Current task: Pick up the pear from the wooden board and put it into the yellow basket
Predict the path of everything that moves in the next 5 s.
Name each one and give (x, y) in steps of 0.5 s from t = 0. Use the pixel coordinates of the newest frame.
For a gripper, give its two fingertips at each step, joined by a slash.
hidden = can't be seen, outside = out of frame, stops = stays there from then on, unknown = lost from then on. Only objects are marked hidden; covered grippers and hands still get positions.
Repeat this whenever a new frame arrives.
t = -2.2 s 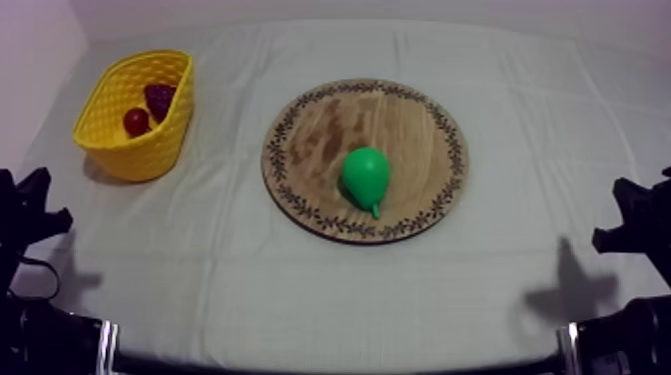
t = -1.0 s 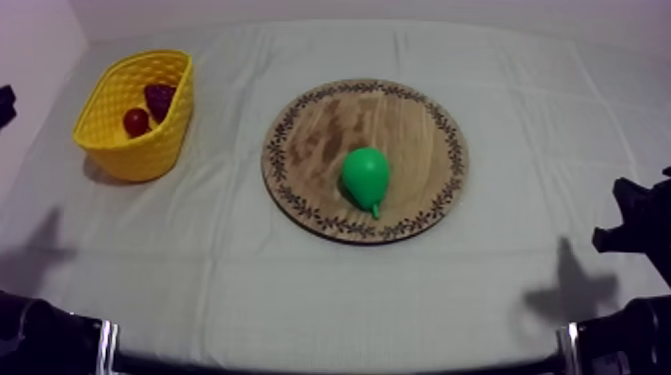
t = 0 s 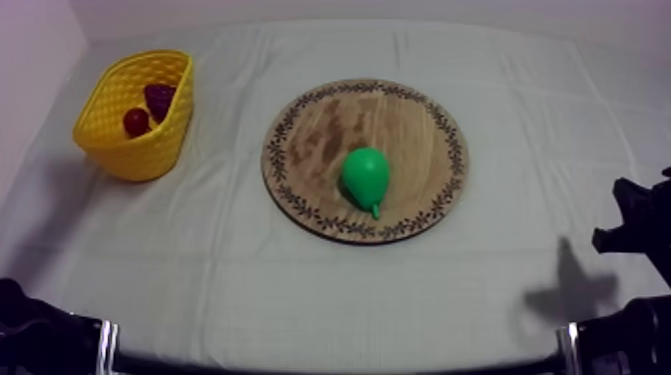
green pear: (366, 179) (366, 179) (366, 179) (366, 179) (366, 179) (366, 179) (366, 179) (366, 179) (365, 178) (331, 152) (229, 99)
robot's left gripper: outside outside (298, 43)/(298, 43) (315, 87)/(335, 91) (297, 99)/(358, 110) (285, 114)/(363, 126) (309, 140)/(386, 152) (327, 155)/(396, 168) (335, 162)/(390, 176) (324, 143)/(372, 157) (202, 92)/(250, 99)

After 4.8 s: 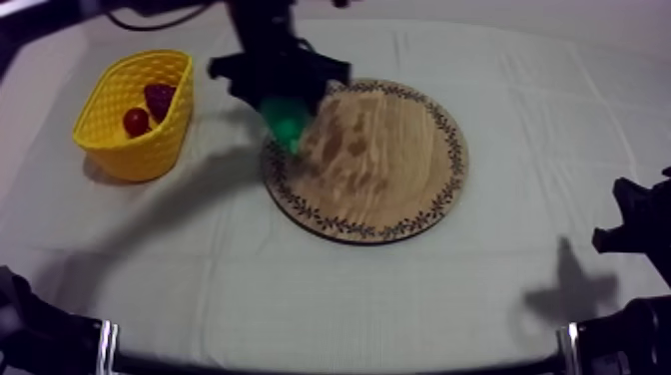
green pear: (284, 116) (147, 73) (121, 96) (135, 119) (153, 127) stops
robot's left gripper: (266, 108)/(316, 119) (136, 74)/(180, 75) (105, 97)/(144, 93) (95, 91)/(153, 80) (74, 62)/(106, 51) (52, 71)/(53, 70) (50, 148)/(50, 148) (67, 177)/(67, 177) stops

